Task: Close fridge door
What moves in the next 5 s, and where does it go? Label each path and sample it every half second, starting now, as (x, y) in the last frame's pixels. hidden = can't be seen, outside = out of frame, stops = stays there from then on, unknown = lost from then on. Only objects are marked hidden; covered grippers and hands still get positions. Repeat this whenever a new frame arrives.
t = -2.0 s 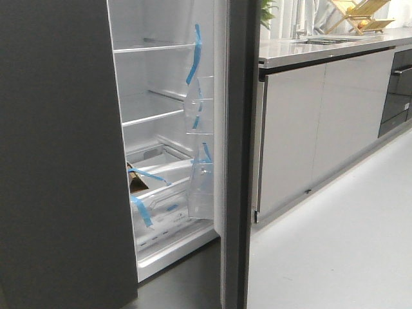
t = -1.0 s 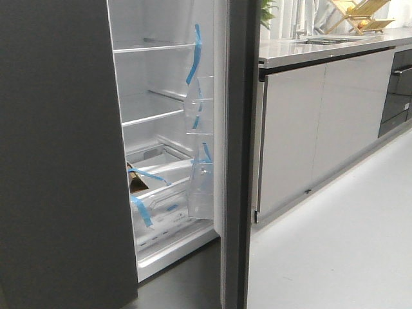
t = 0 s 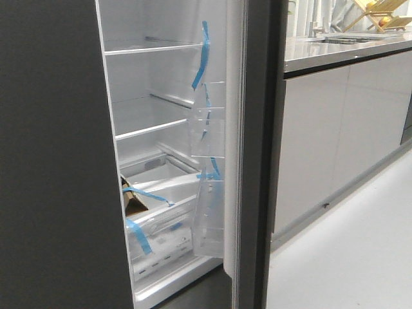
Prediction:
dark gray fridge door: (245, 153) (246, 154) (251, 154) (269, 154) (284, 155) (293, 157) stops

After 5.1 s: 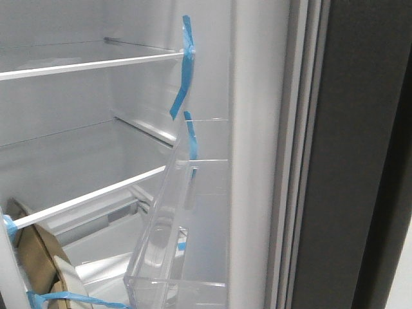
dark gray fridge door: (294, 158) (294, 158) (280, 157) (227, 155) (164, 152) (143, 152) (137, 152) stops

